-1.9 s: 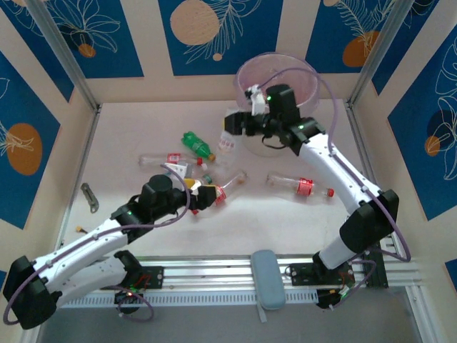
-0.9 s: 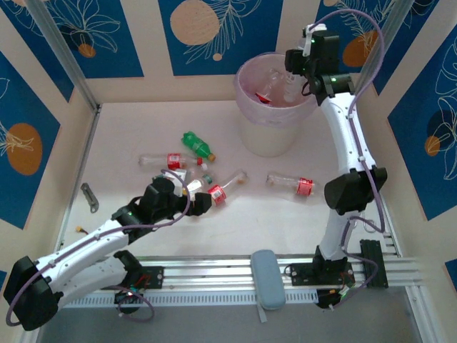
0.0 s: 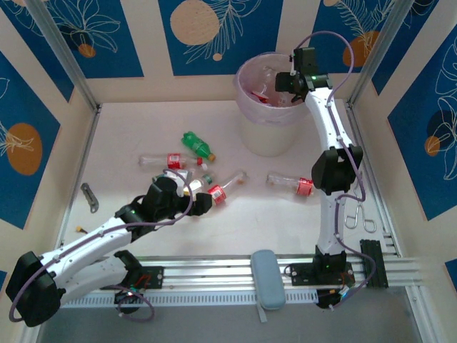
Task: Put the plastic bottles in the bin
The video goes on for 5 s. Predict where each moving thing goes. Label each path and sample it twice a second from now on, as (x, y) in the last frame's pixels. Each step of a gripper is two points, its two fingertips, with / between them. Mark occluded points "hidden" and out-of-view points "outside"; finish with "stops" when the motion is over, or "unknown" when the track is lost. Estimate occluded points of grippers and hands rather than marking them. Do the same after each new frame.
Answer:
clear cola bottle with red label: (221, 191) (221, 191) (221, 191) (221, 191) (222, 192) (225, 194) (229, 191) (231, 191) (233, 191) (240, 173) (260, 120)
robot's left gripper: (188, 190)/(209, 193) (187, 192)/(209, 194) (192, 187)/(214, 193) (205, 183)/(223, 193) (210, 188)/(225, 198) (214, 197)/(228, 206) (219, 197)/(230, 203) (228, 194)/(237, 199) (231, 193)/(240, 198) (224, 186)/(243, 196) (190, 179)/(212, 183)
robot's right gripper: (293, 80)/(312, 81) (287, 76)/(313, 77) (294, 66)/(324, 67) (303, 126)/(331, 131) (292, 153)/(317, 160) (283, 160)/(305, 170) (267, 167)/(288, 176) (247, 164)/(267, 172) (247, 160)/(258, 165) (252, 154)/(263, 157) (273, 94)/(290, 93)

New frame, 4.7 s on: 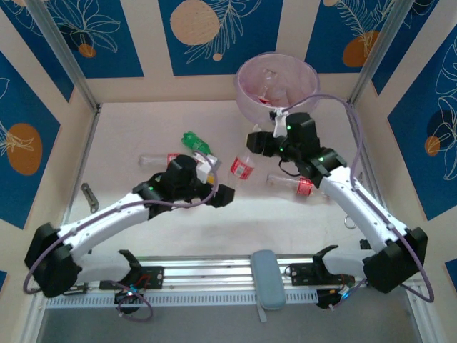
clear cola bottle with red label: (244, 161) (272, 94) (296, 67) (296, 79) (290, 93) (287, 97) (289, 98) stops
robot's left gripper: (214, 177)/(234, 187) (188, 184)/(211, 187) (187, 187)/(209, 190) (185, 188)/(207, 190) (185, 188)/(207, 191) (184, 188)/(207, 191) (185, 188)/(207, 191) (187, 190)/(209, 192) (201, 185)/(223, 186) (221, 190)/(241, 187) (230, 190)/(249, 185)
robot's right gripper: (257, 131)/(271, 132) (287, 68)/(306, 68) (329, 30)/(348, 34) (312, 50)/(328, 52) (302, 68)/(317, 68) (295, 79)/(311, 79) (286, 78)/(310, 78) (299, 57)/(330, 60) (321, 129)/(345, 136) (333, 169)/(348, 179) (320, 169)/(338, 179)

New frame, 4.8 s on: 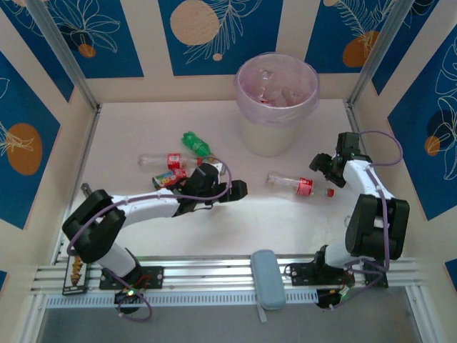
clear cola bottle with red label: (298, 186) (292, 187) (278, 202) (283, 214) (278, 215) (278, 215) (277, 209) (271, 179) (270, 110) (298, 42) (292, 65)
robot's left gripper: (228, 190)/(247, 186) (232, 192)/(250, 187) (236, 193)/(253, 186) (256, 197)/(270, 189) (267, 182)/(282, 174) (248, 173)/(265, 166) (206, 174)/(226, 169) (179, 179)/(201, 172) (172, 184)/(197, 181) (168, 187)/(193, 185) (166, 187)/(191, 185)
robot's right gripper: (327, 167)/(344, 179) (307, 175)/(325, 184) (283, 182)/(301, 191) (288, 196)/(306, 206) (278, 205)/(296, 214) (275, 209)/(293, 215) (278, 201)/(292, 204) (271, 180)/(285, 179) (270, 104)/(285, 102) (303, 37)/(319, 40) (295, 60)/(309, 63)

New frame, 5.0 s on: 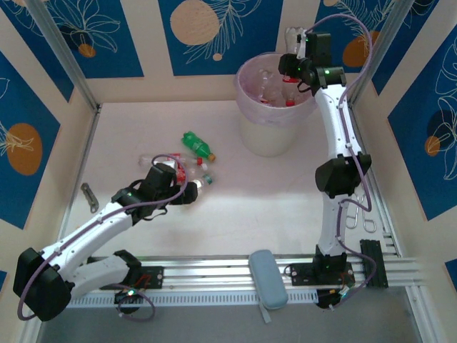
clear cola bottle with red label: (292, 65) (290, 72) (289, 80) (287, 87) (288, 89) (289, 92) stops
clear bottle with white cap and green neck: (194, 190) (194, 190) (194, 190) (194, 190) (194, 190) (194, 190) (195, 190) (196, 190) (198, 189) (204, 182) (220, 184)
robot's left gripper: (166, 187)/(191, 185) (166, 187)/(191, 185) (166, 188)/(192, 186) (167, 188)/(192, 186) (166, 189)/(192, 187) (169, 191)/(194, 194) (181, 181)/(203, 191) (186, 188)/(203, 198) (191, 191)/(204, 198) (199, 185)/(211, 190) (220, 187)/(231, 193)
robot's right gripper: (296, 60)/(309, 63) (289, 84)/(301, 86) (291, 56)/(316, 60) (287, 57)/(303, 59) (273, 69)/(288, 71) (282, 58)/(311, 60) (295, 113)/(322, 117) (295, 149)/(319, 157) (291, 154)/(314, 163) (278, 157)/(298, 166) (243, 158)/(258, 162)

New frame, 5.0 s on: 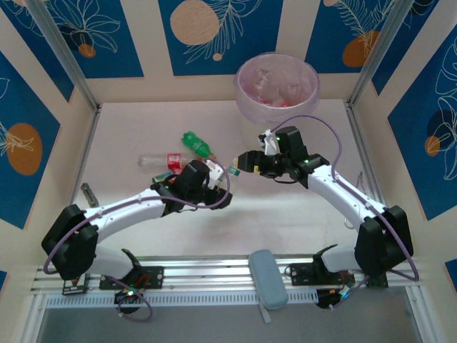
clear bottle with white cap and green neck: (220, 184) (222, 185) (241, 154) (264, 115) (288, 76) (290, 79) (292, 82) (290, 82) (292, 84) (291, 87) (280, 90)
robot's left gripper: (221, 187)/(231, 193) (223, 188)/(233, 195) (219, 186)/(237, 197) (198, 177)/(220, 188) (174, 181)/(198, 187) stops
robot's right gripper: (243, 157)/(258, 162) (237, 161)/(247, 163) (239, 160)/(246, 162) (253, 119)/(263, 119) (309, 52)/(323, 53) (309, 44)/(321, 45) (306, 55)/(317, 55) (301, 56)/(312, 57) (307, 57)/(318, 57) (303, 67)/(313, 65) (288, 75)/(307, 71)

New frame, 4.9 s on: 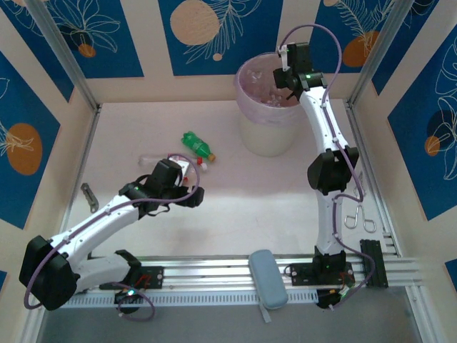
clear bottle with white cap and green neck: (281, 89) (276, 93) (272, 96) stops
bottle with red and green label: (178, 176) (178, 176) (178, 176) (180, 176) (183, 182) (188, 187) (190, 188) (191, 186) (206, 184) (220, 183) (229, 181)
robot's left gripper: (174, 184)/(198, 189) (174, 180)/(199, 186) (167, 171)/(191, 180) (164, 172)/(185, 183) (171, 180)/(190, 190) (181, 191)/(201, 202) (181, 195)/(198, 204) (184, 193)/(197, 200) (215, 186)/(226, 193) (227, 191)/(236, 199) (228, 190)/(237, 198)
robot's right gripper: (292, 73)/(308, 69) (286, 67)/(311, 64) (294, 76)/(321, 76) (307, 130)/(331, 135) (312, 152)/(334, 160) (309, 150)/(330, 159) (308, 153)/(328, 162) (304, 155)/(323, 164) (255, 155)/(271, 163) (242, 148)/(254, 156) (239, 150)/(247, 155)

